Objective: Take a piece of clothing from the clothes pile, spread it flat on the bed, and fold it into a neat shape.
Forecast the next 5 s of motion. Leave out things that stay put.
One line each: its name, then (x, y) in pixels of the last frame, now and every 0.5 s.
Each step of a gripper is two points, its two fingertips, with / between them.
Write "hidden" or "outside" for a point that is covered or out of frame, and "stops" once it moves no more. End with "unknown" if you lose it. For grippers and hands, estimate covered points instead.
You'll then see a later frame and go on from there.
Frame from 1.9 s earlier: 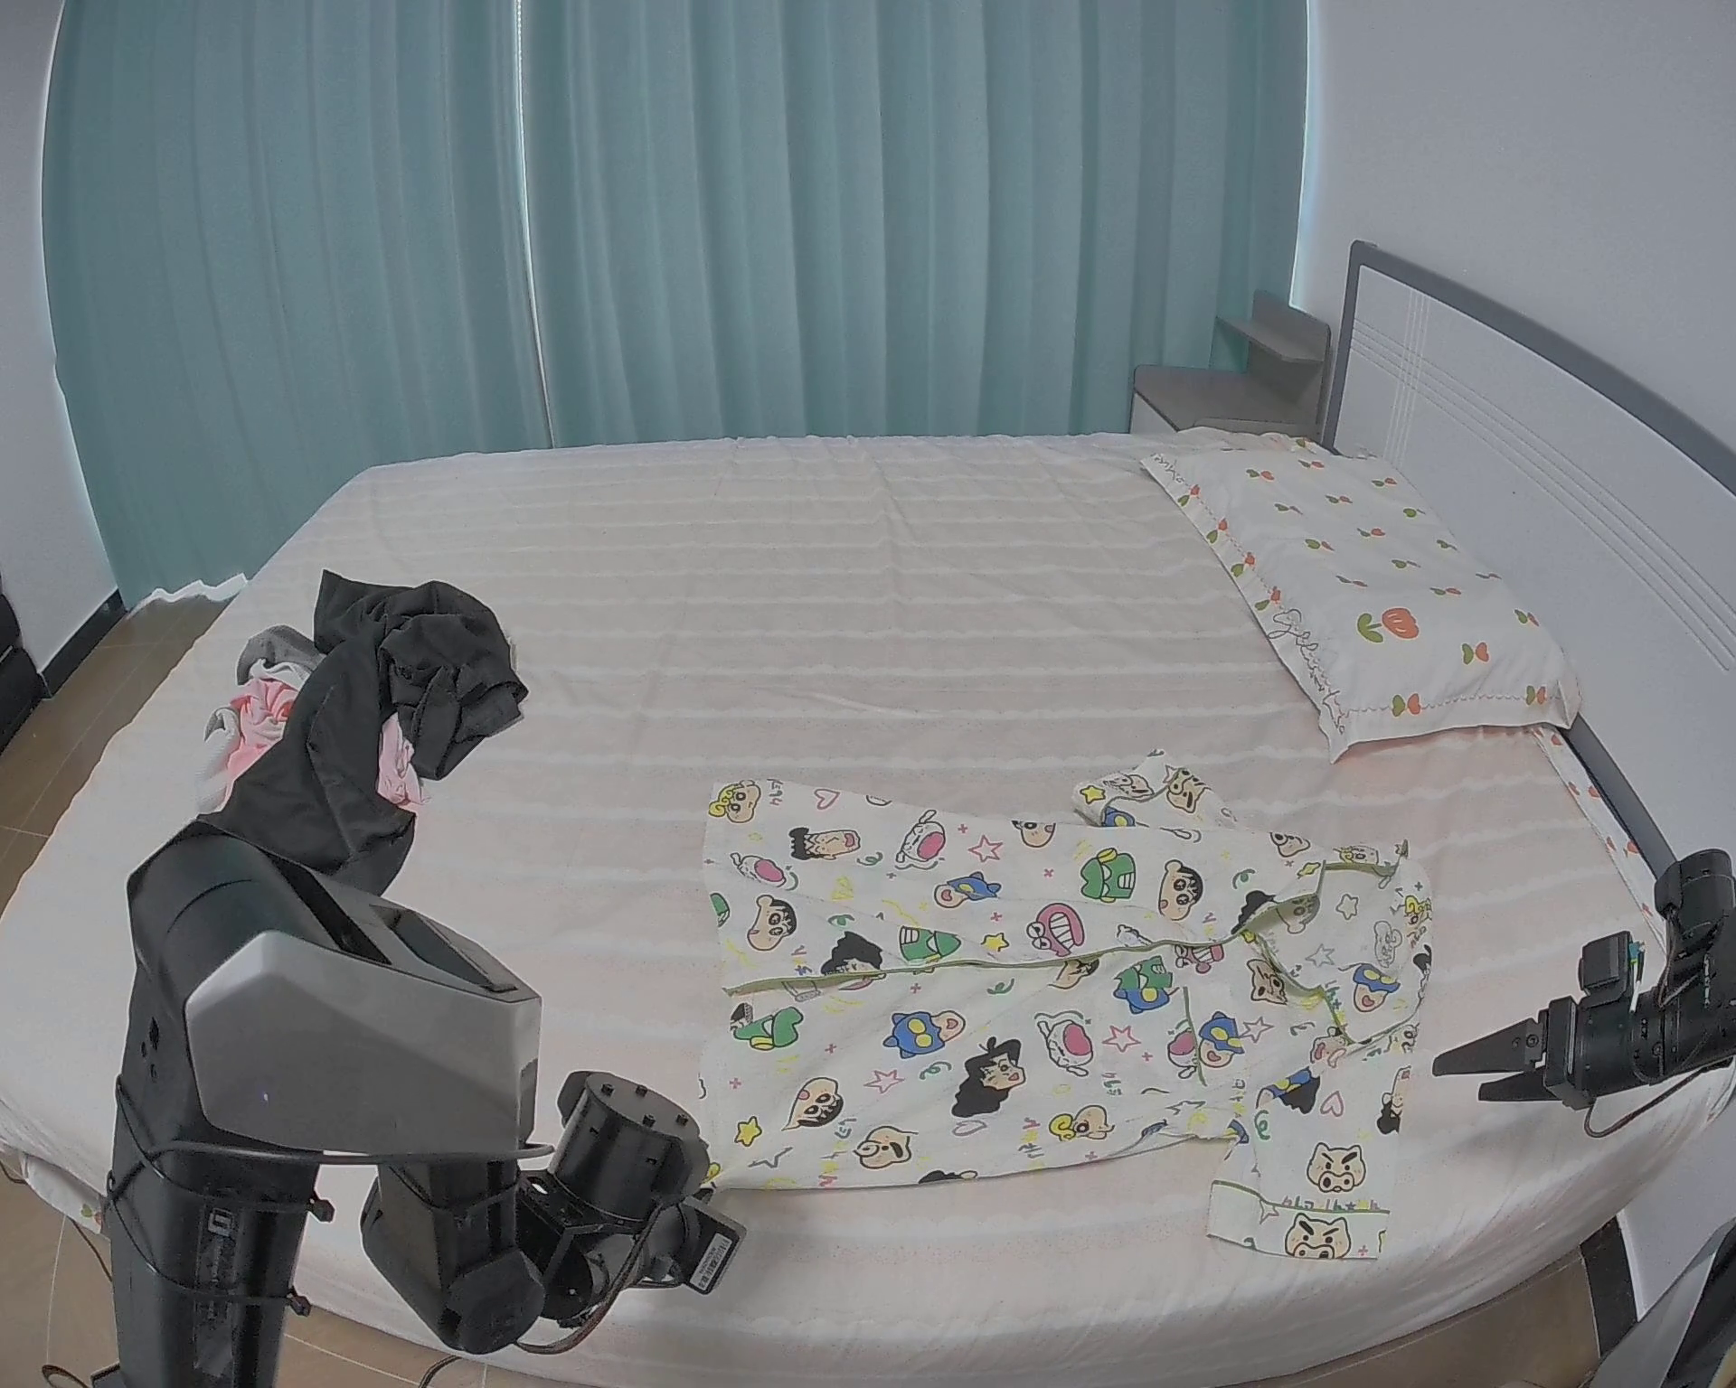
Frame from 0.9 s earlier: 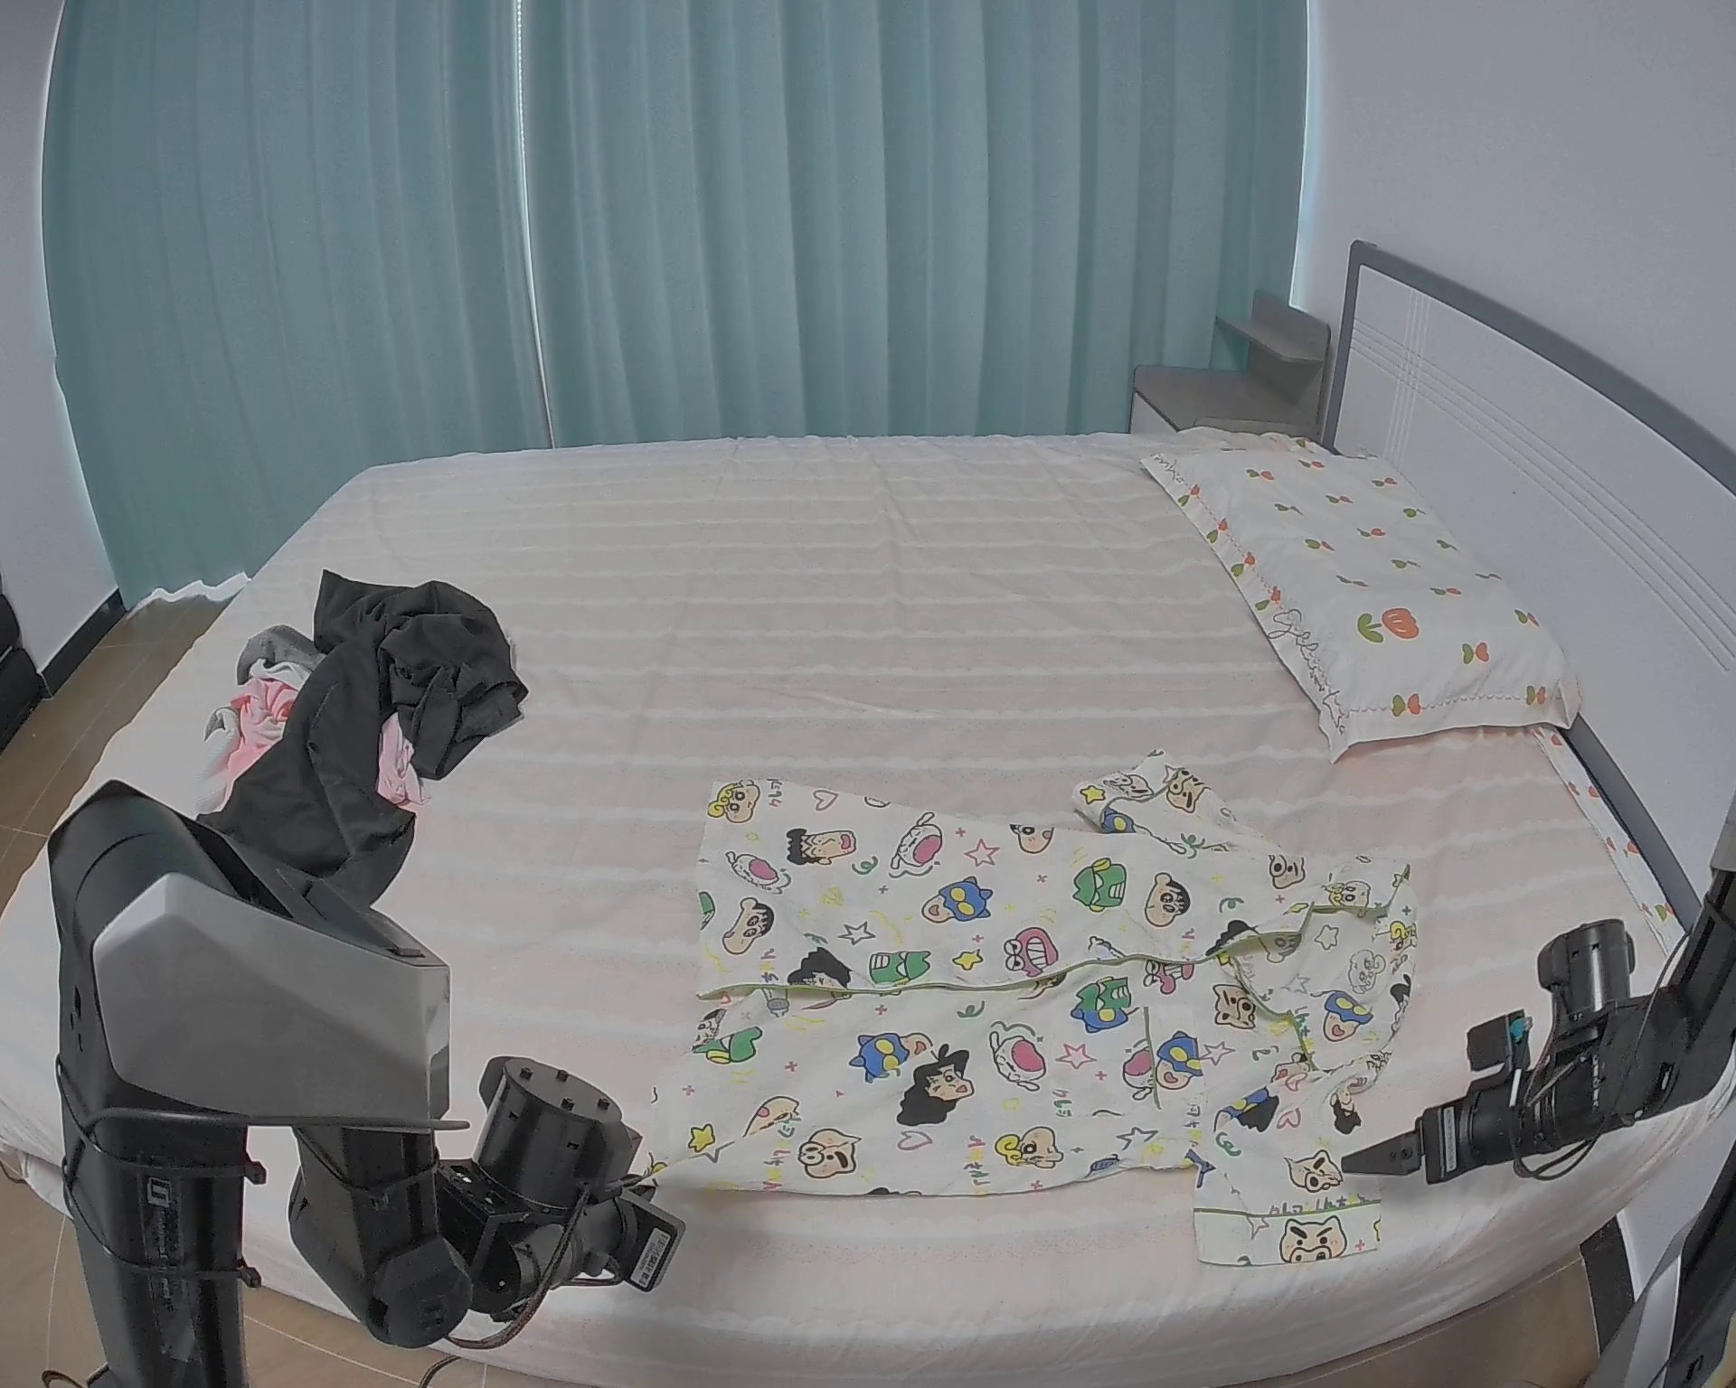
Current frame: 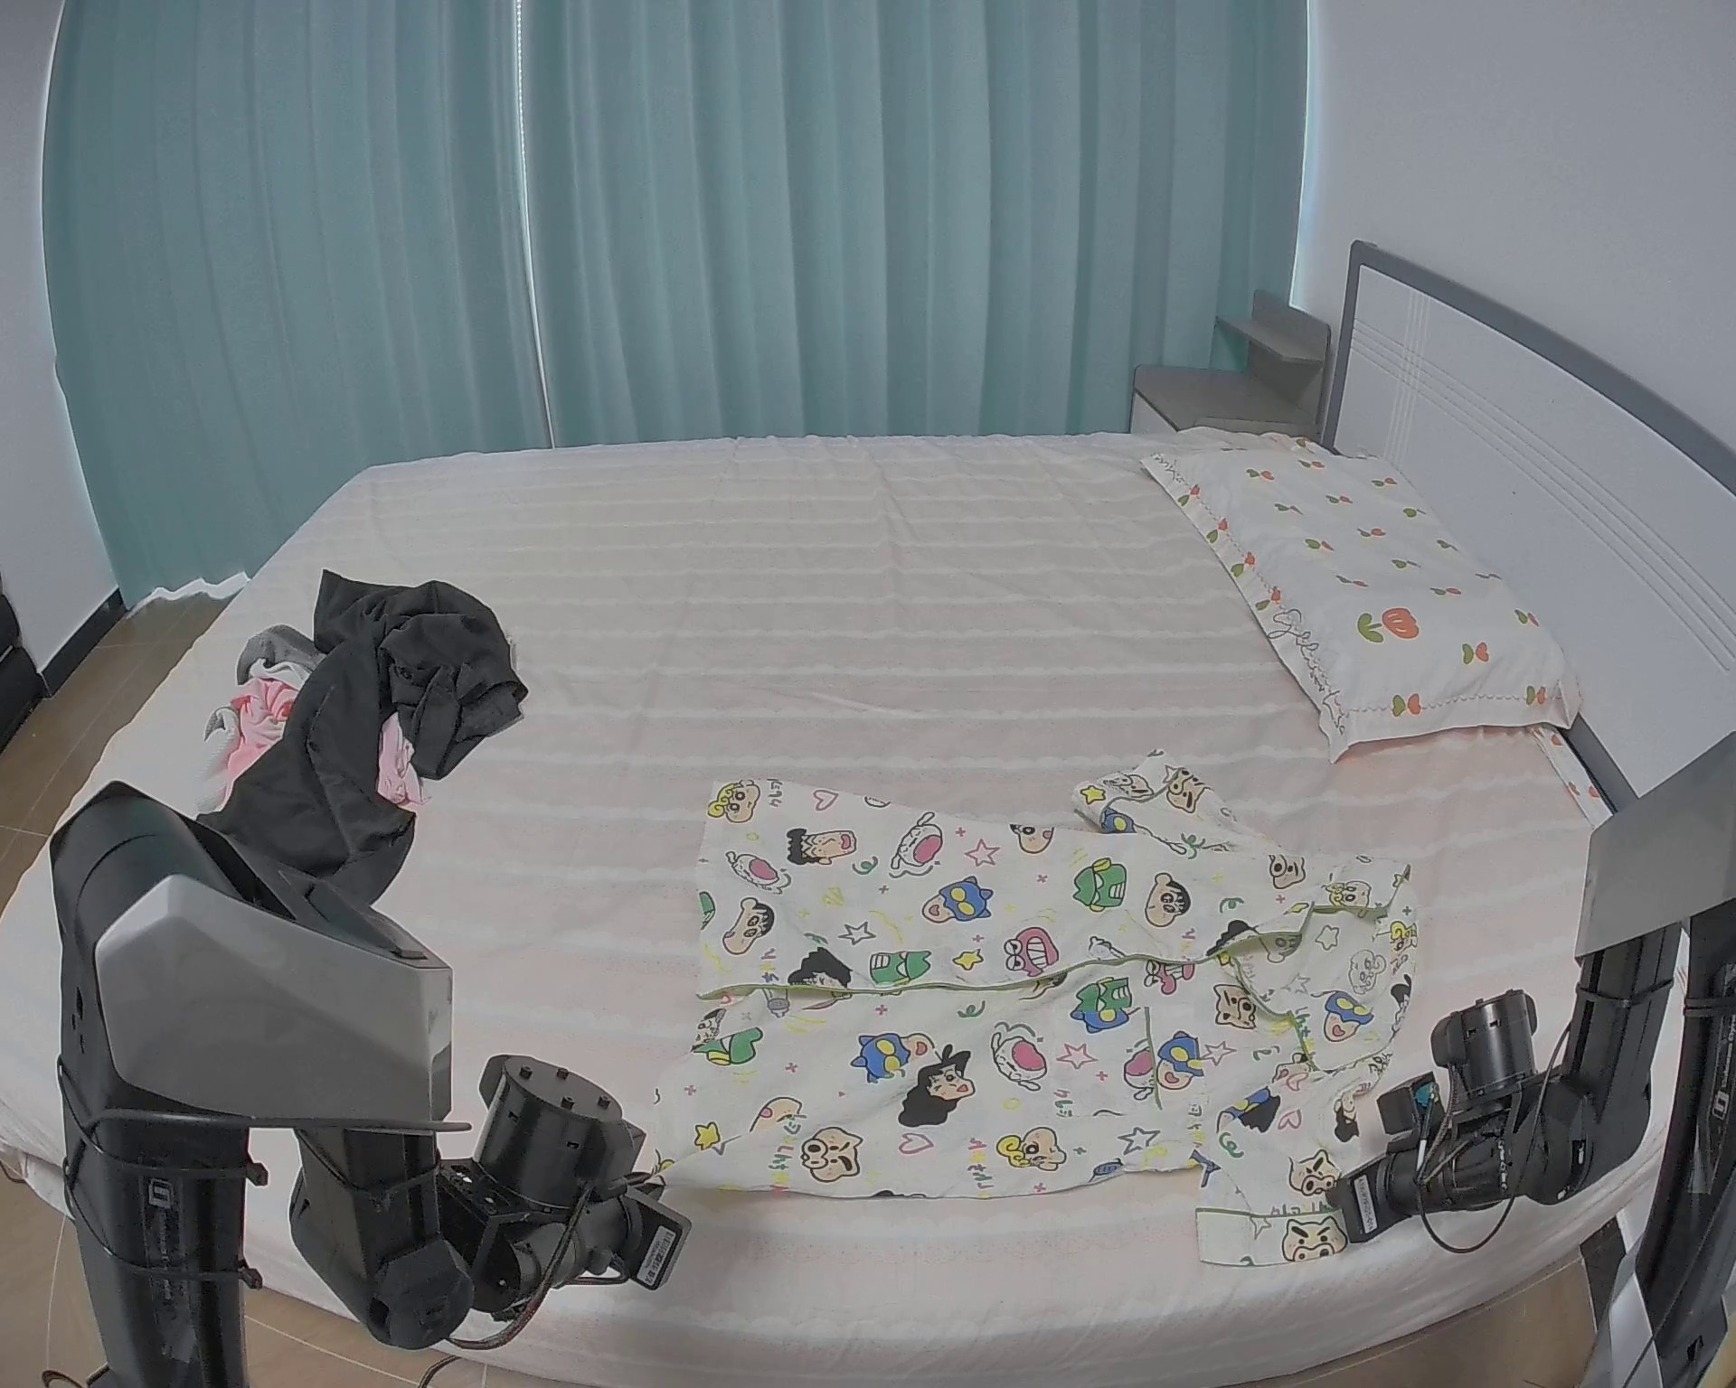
white cartoon-print pajama shirt: (1042, 998) (1042, 1011) (1039, 1029) (1036, 1049) (1033, 1055) (1033, 1055) (1033, 1055) (1033, 1092) (1030, 1114) (999, 1120) (960, 1131)
robot's left gripper: (645, 1182)/(651, 1185) (634, 1202)/(640, 1206) (623, 1249)/(629, 1253) (620, 1263)/(625, 1267) (588, 1243)/(655, 1288) (568, 1183)/(701, 1237) (618, 1043)/(737, 1000) (631, 1017)/(744, 964) stops
robot's right gripper: (1336, 1186)/(1341, 1183) (1366, 1241)/(1370, 1238) (1373, 1257)/(1377, 1254) (1391, 1274)/(1395, 1271) (1386, 1292)/(1418, 1266) (1368, 1260)/(1464, 1188) (1373, 1049)/(1463, 1052) (1363, 1015)/(1453, 1021) (1357, 1026)/(1447, 1031) (1355, 1028)/(1445, 1034) (1352, 971)/(1439, 983)

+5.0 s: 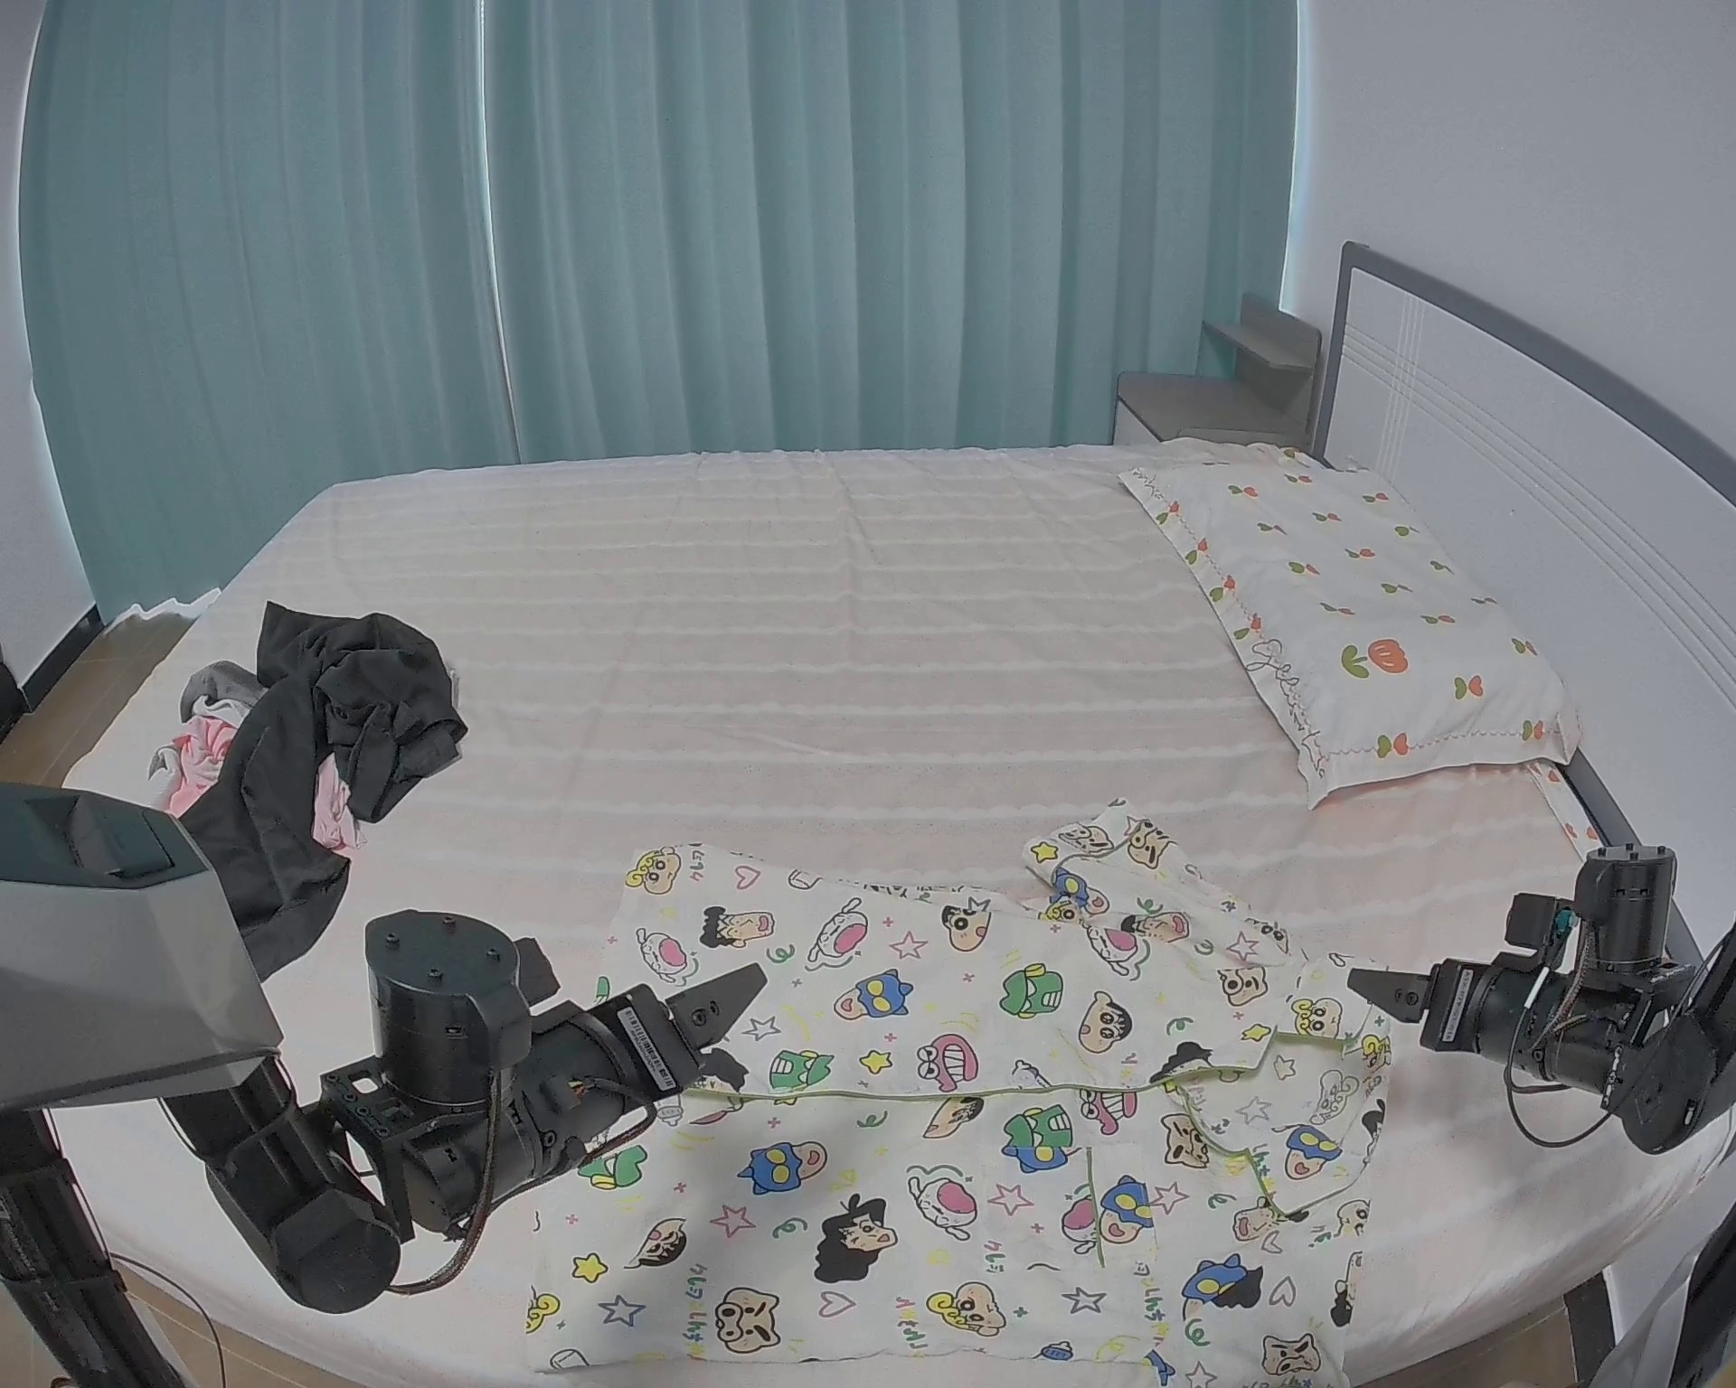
robot's left gripper: (637, 1027)/(751, 976) (637, 1019)/(750, 968) (640, 1023)/(753, 972) (644, 1030)/(758, 981) (645, 1033)/(758, 984) (646, 1028)/(759, 978) (646, 1028)/(758, 979) (647, 1028)/(759, 979) (647, 1028)/(759, 979) (646, 1023)/(758, 973) (634, 968)/(750, 915)
robot's right gripper: (1352, 971)/(1439, 983) (1292, 883)/(1380, 901) (1191, 820)/(1277, 841) (1138, 854)/(1222, 877) (1137, 883)/(1198, 897) (1193, 851)/(1196, 852) (1235, 786)/(1239, 788) (1255, 763)/(1258, 765) (1261, 760)/(1264, 762) (1238, 758)/(1309, 809) (1291, 843)/(1368, 899)

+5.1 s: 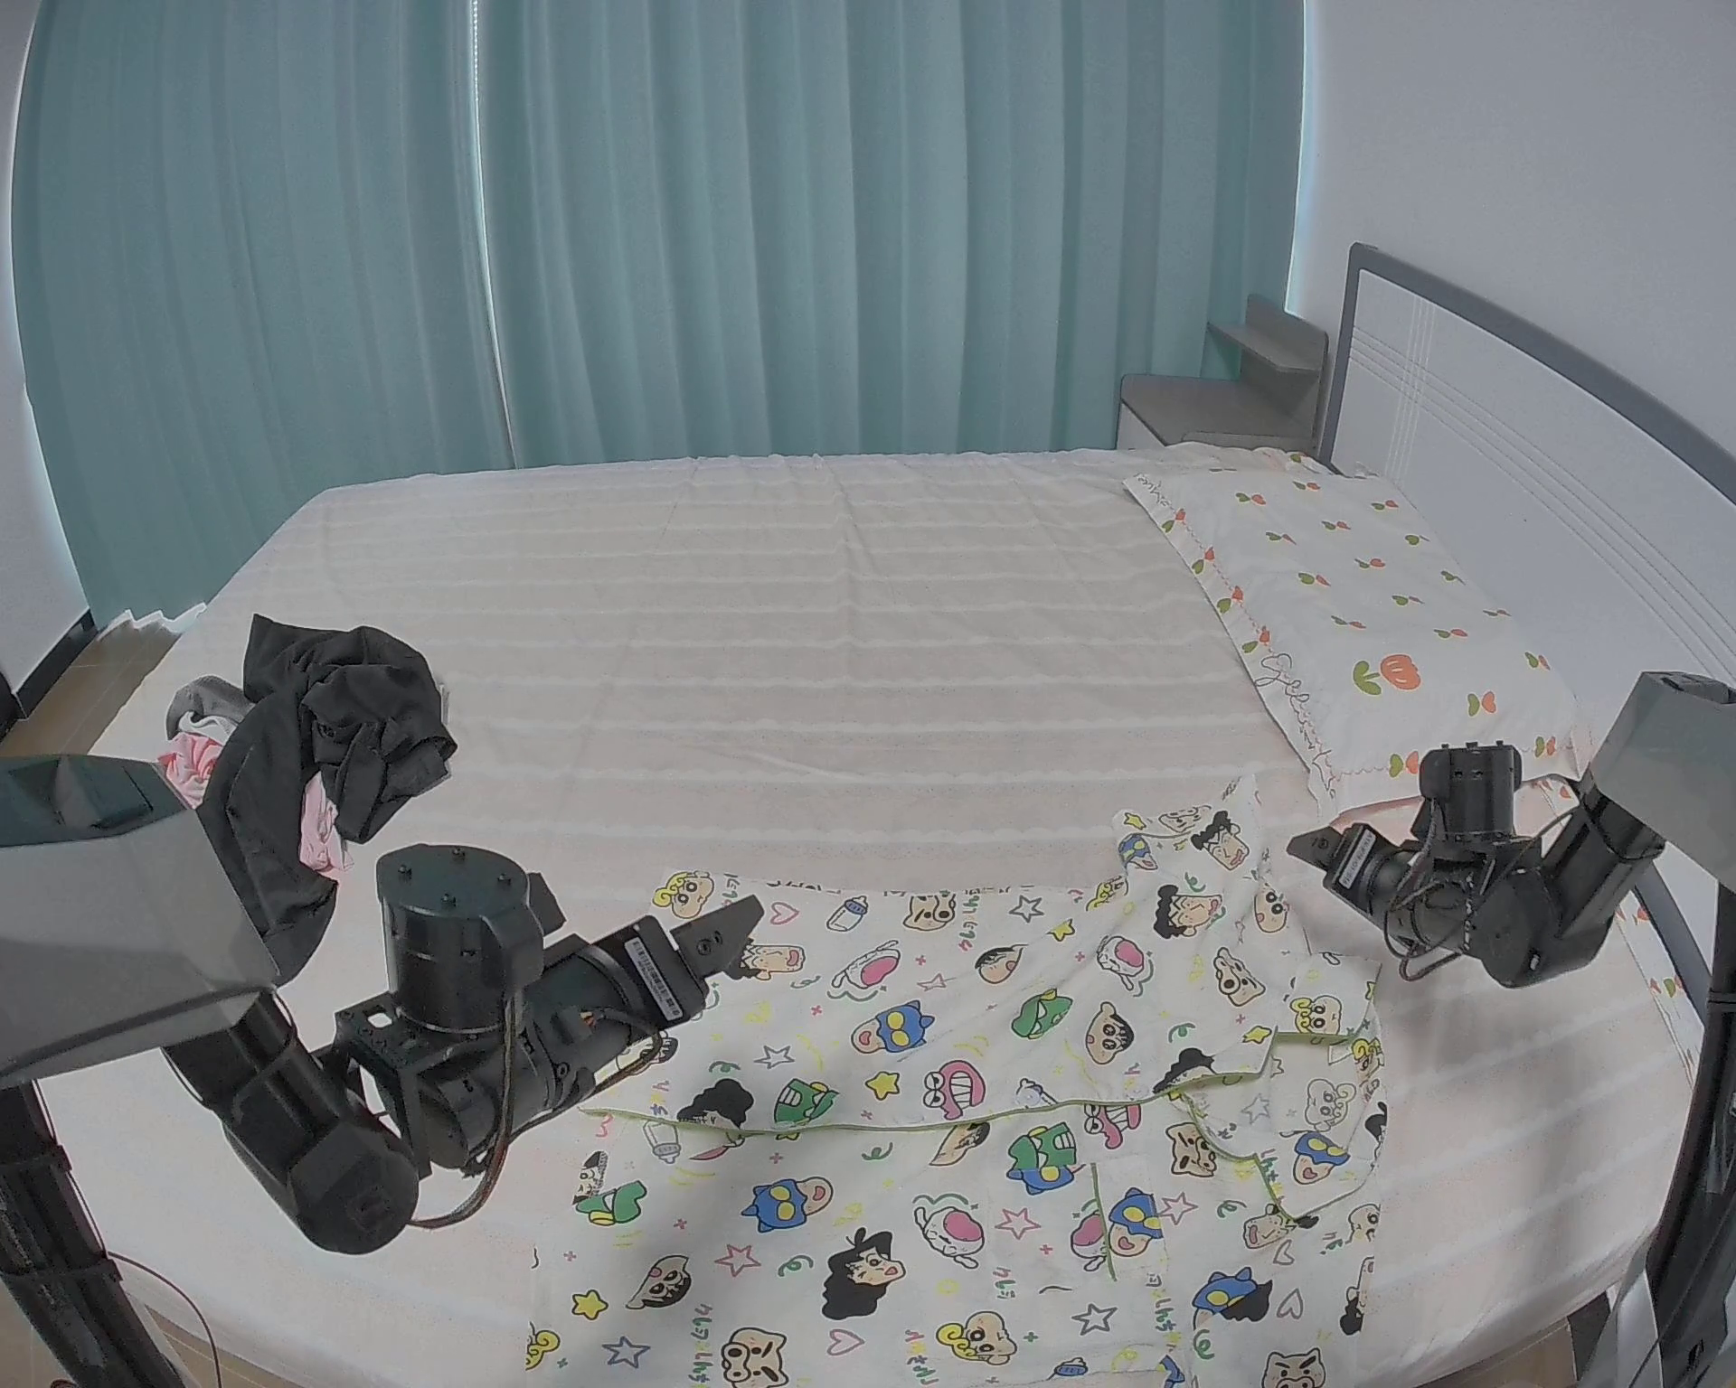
white cartoon-print pajama shirt: (985, 1133) (985, 1133) (985, 1133) (981, 1132) (974, 1128) (966, 1125) (956, 1124) stops
robot's left gripper: (629, 950)/(745, 895) (614, 860)/(708, 803) (612, 923)/(701, 889) (644, 913)/(734, 885) (684, 888)/(696, 885) (625, 849)/(629, 848) (599, 842)/(603, 841) (582, 846)/(590, 842) (535, 915)/(619, 870) (552, 1030)/(632, 966) (563, 1068)/(661, 1013)
robot's right gripper: (1301, 857)/(1376, 916) (1346, 898)/(1395, 957) (1346, 970)/(1394, 1025) (1335, 999)/(1388, 1047) stops

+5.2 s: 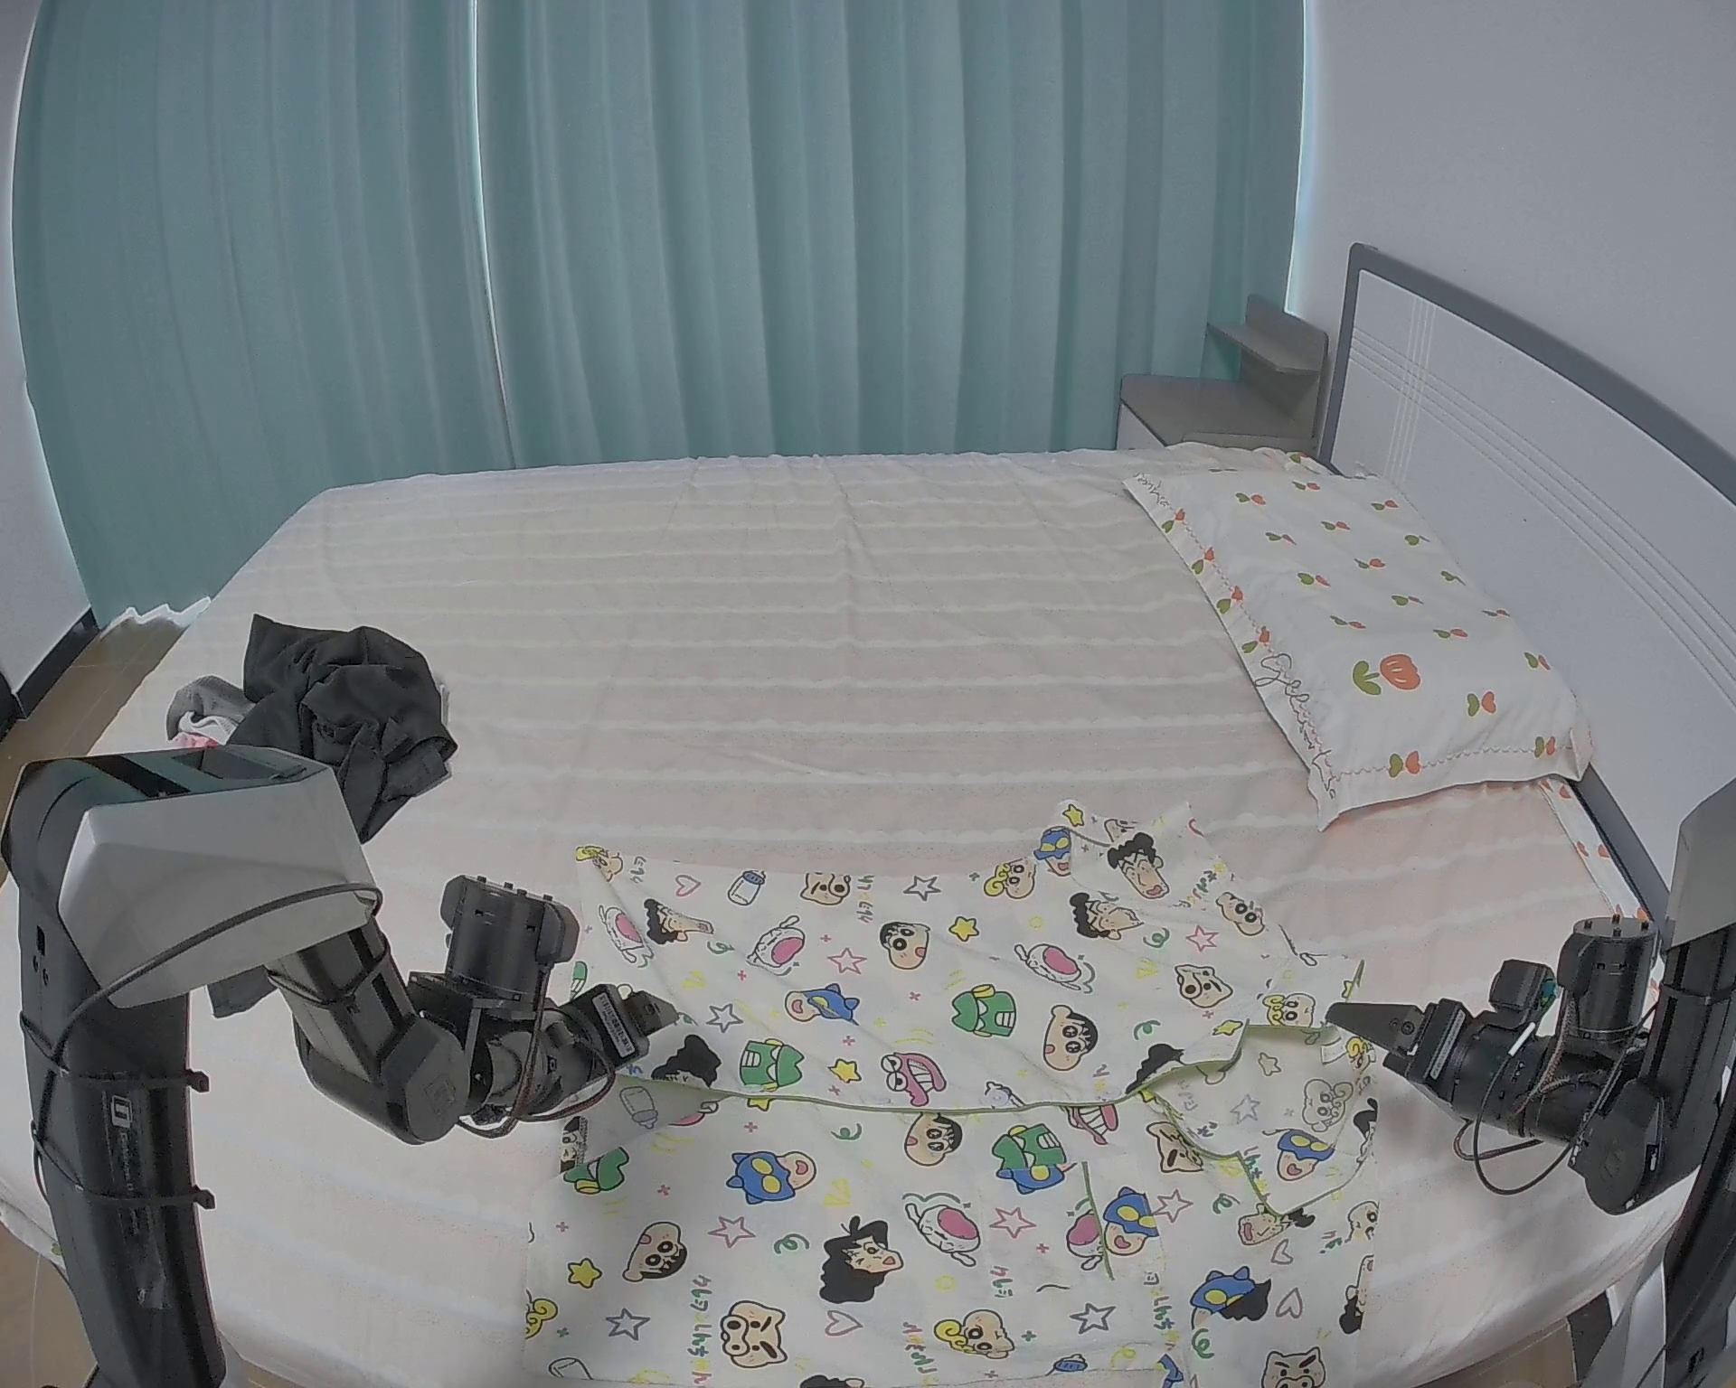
robot's left gripper: (565, 1072)/(665, 1018) (573, 1073)/(676, 1024) (576, 1086)/(680, 1038) (608, 1068)/(640, 1053) (595, 1084)/(600, 1082) (568, 1106)/(642, 1075) (590, 1098)/(682, 1026) (590, 1081)/(674, 1004) (592, 1098)/(676, 1023) (592, 1111)/(676, 1038) (590, 1118)/(675, 1046)
robot's right gripper: (1334, 1012)/(1389, 1058) (1335, 1010)/(1389, 1056) (1335, 1010)/(1389, 1056) (1335, 1011)/(1389, 1057) (1335, 1010)/(1389, 1057) (1334, 1010)/(1389, 1057) (1338, 931)/(1391, 980) (1291, 772)/(1350, 832) (1216, 706)/(1282, 766) (1160, 773)/(1231, 826) (1182, 822)/(1186, 825)

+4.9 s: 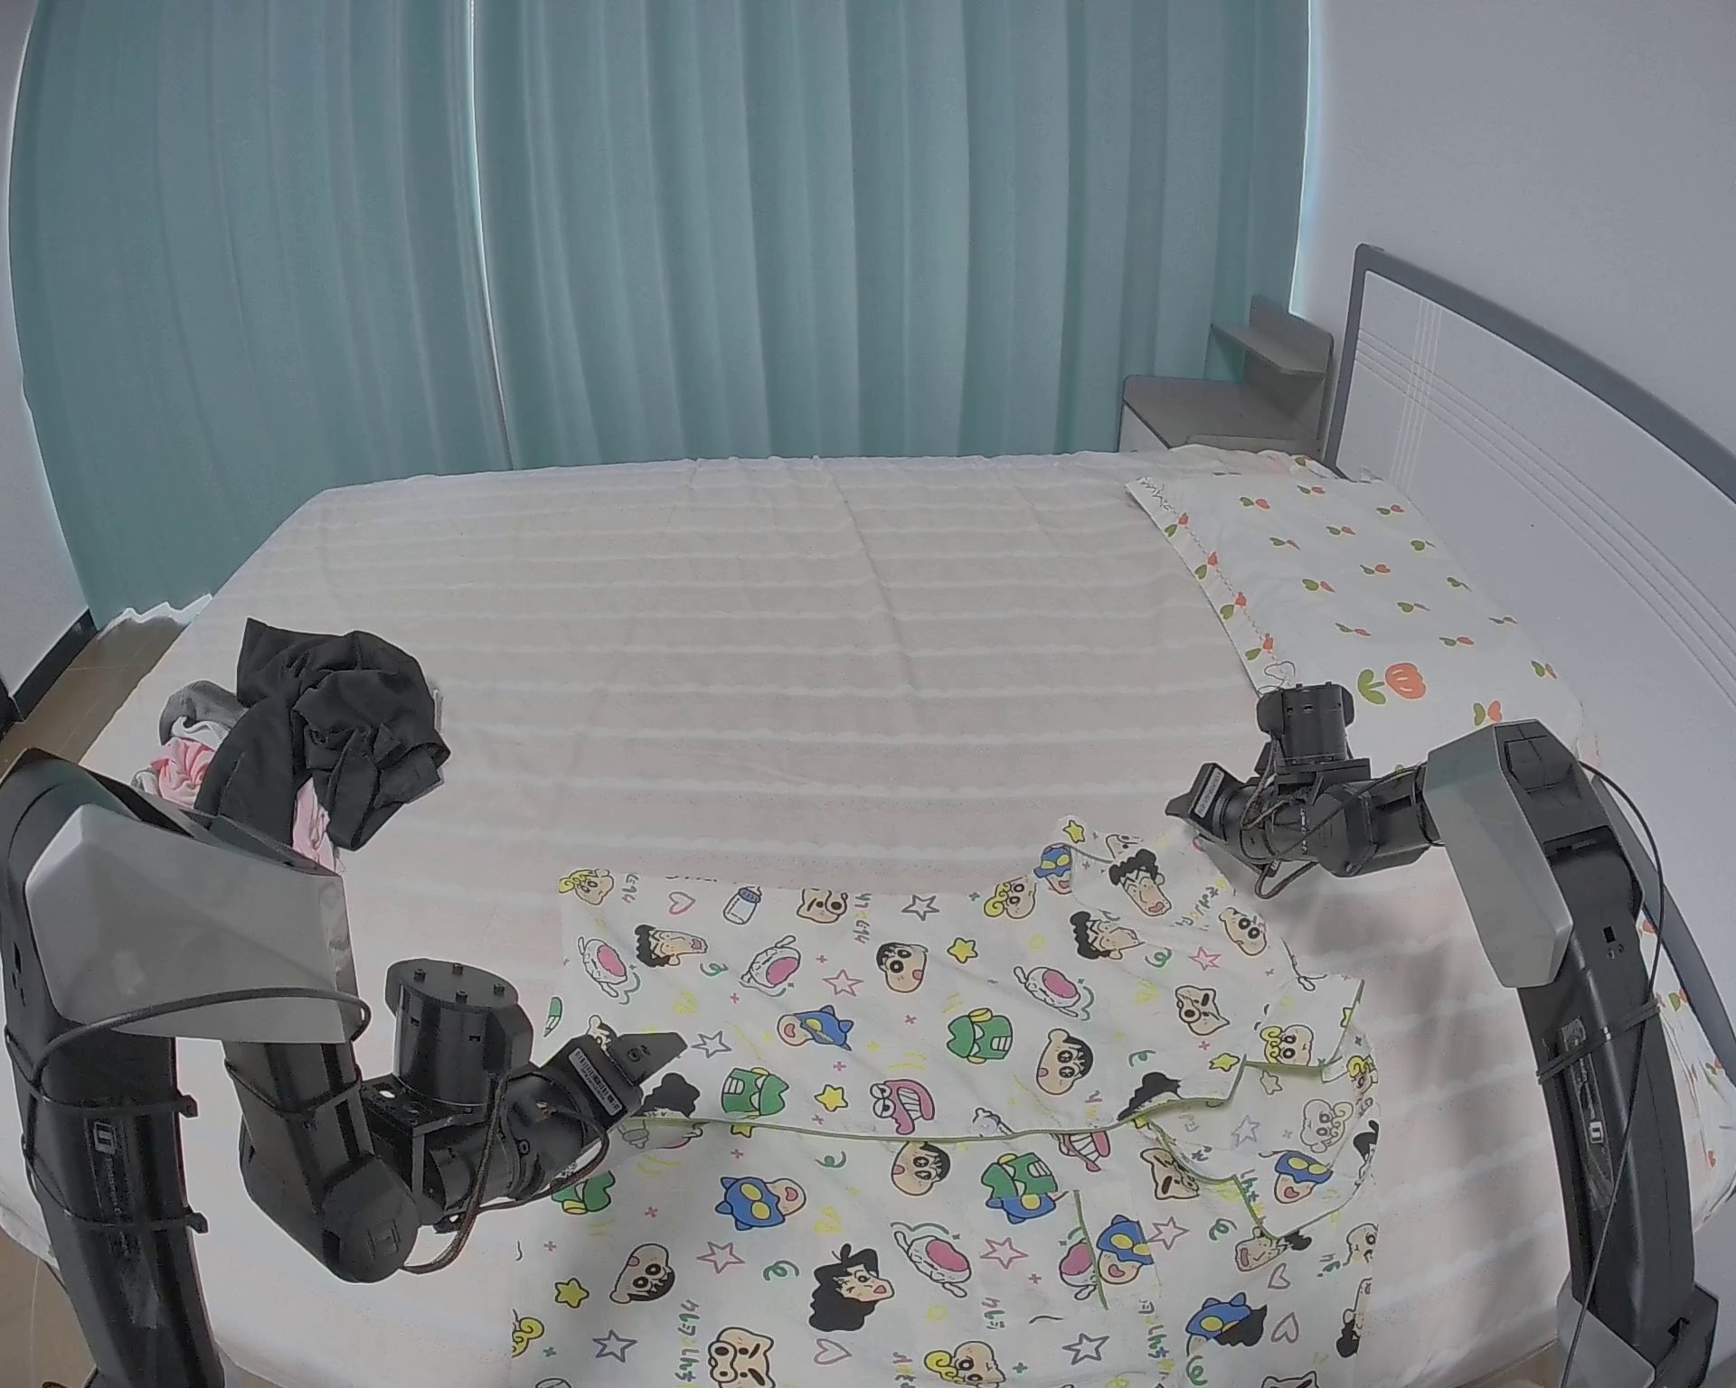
white cartoon-print pajama shirt: (941, 1139) (941, 1139) (941, 1138) (941, 1137) (943, 1132) (945, 1126) (946, 1122) (944, 1122) (944, 1062) (946, 977) (947, 944)
robot's left gripper: (590, 1118)/(675, 1046) (590, 1119)/(675, 1047) (589, 1119)/(674, 1047) (588, 1119)/(674, 1047) (588, 1122)/(673, 1050) (588, 1122)/(673, 1050) (588, 1123)/(674, 1051) (589, 1121)/(674, 1049) (591, 1119)/(677, 1051) (563, 1151)/(667, 1111) (552, 1169)/(659, 1136)
robot's right gripper: (1180, 818)/(1193, 828) (1186, 771)/(1189, 773) (1171, 790)/(1215, 821) (1132, 802)/(1202, 851) (1166, 813)/(1169, 816) (1167, 770)/(1170, 772) (1151, 759)/(1206, 798) (1201, 786)/(1272, 839) (1292, 877)/(1365, 939) (1313, 1077)/(1393, 1095) (1288, 1156)/(1374, 1133)

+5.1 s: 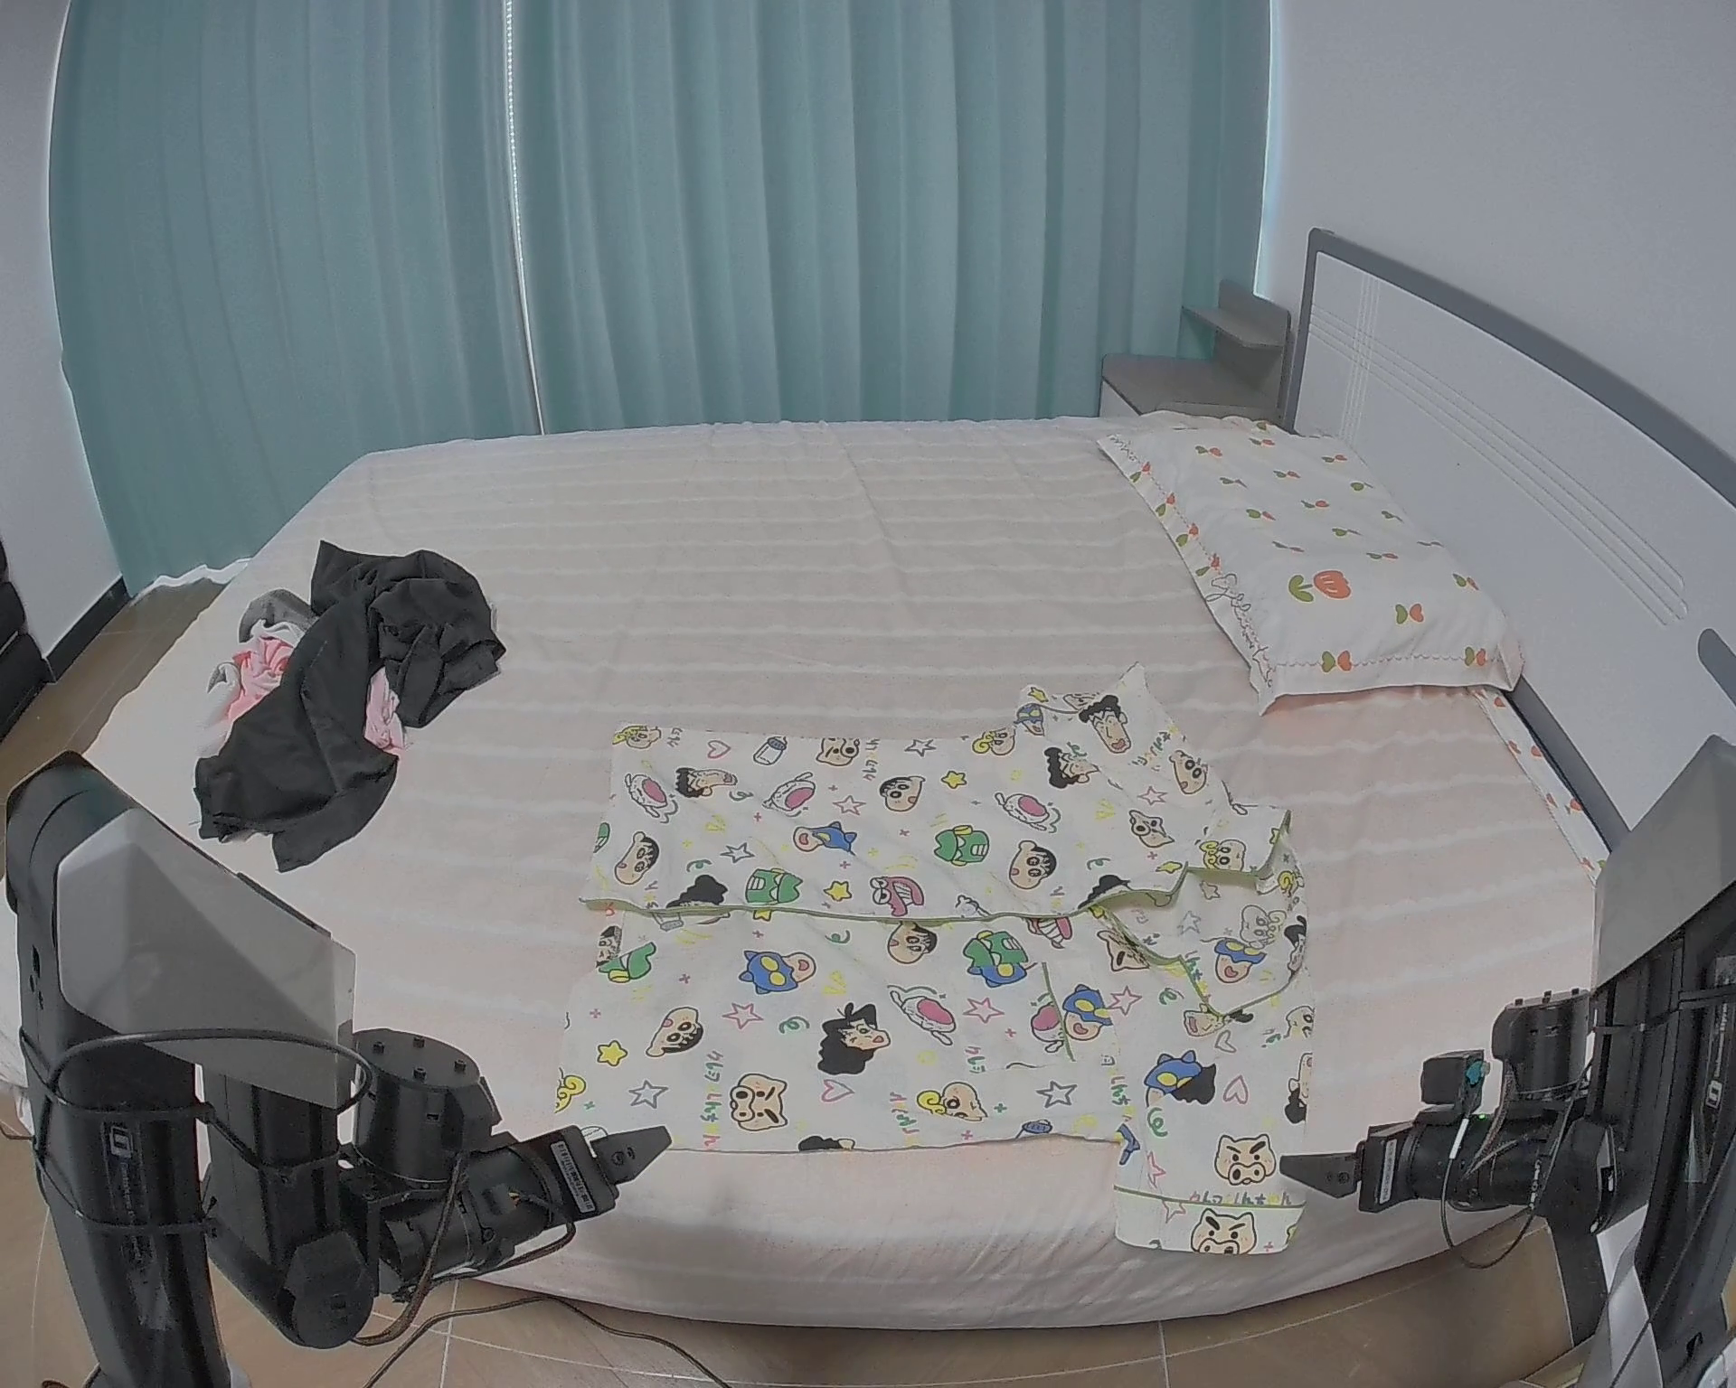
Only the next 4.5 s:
robot's left gripper: (553, 1169)/(659, 1135) (556, 1166)/(661, 1131) (558, 1160)/(662, 1125) (559, 1160)/(663, 1125) (555, 1161)/(661, 1127) (543, 1137)/(652, 1107) (521, 1114)/(634, 1093) (555, 1112)/(670, 1098) (576, 1111)/(675, 1099) (599, 1114)/(605, 1113)
robot's right gripper: (1283, 1176)/(1370, 1143) (1246, 1245)/(1332, 1195) (1219, 1278)/(1304, 1223) (1208, 1267)/(1291, 1217) (1236, 1242)/(1255, 1232) (1248, 1239)/(1252, 1237) stops

